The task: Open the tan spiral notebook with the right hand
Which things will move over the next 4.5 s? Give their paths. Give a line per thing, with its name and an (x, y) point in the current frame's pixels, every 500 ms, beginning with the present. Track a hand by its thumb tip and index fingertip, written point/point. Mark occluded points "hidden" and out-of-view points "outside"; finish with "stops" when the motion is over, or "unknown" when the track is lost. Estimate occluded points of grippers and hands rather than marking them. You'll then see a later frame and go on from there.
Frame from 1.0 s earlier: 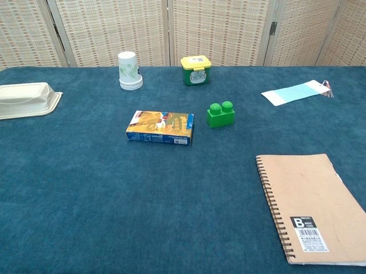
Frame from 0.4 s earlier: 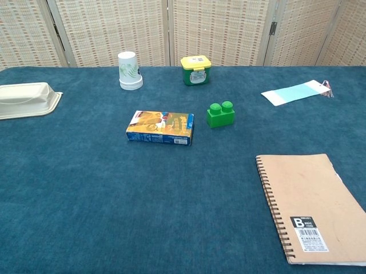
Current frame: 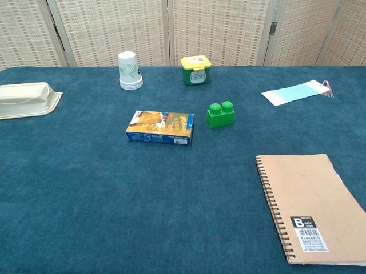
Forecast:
tan spiral notebook: (318, 210) (318, 210) (318, 210) (317, 210) (312, 208) (299, 203) (270, 195) (243, 198) (224, 205) (224, 205)
right five-fingered robot hand: outside (365, 210)/(347, 152) (365, 210)/(328, 152) (359, 207)/(322, 150) (351, 201)/(314, 145) (332, 185)/(296, 127) (281, 154)/(243, 95) (205, 140)/(168, 82) (212, 134)/(178, 79) (299, 114)/(271, 54)

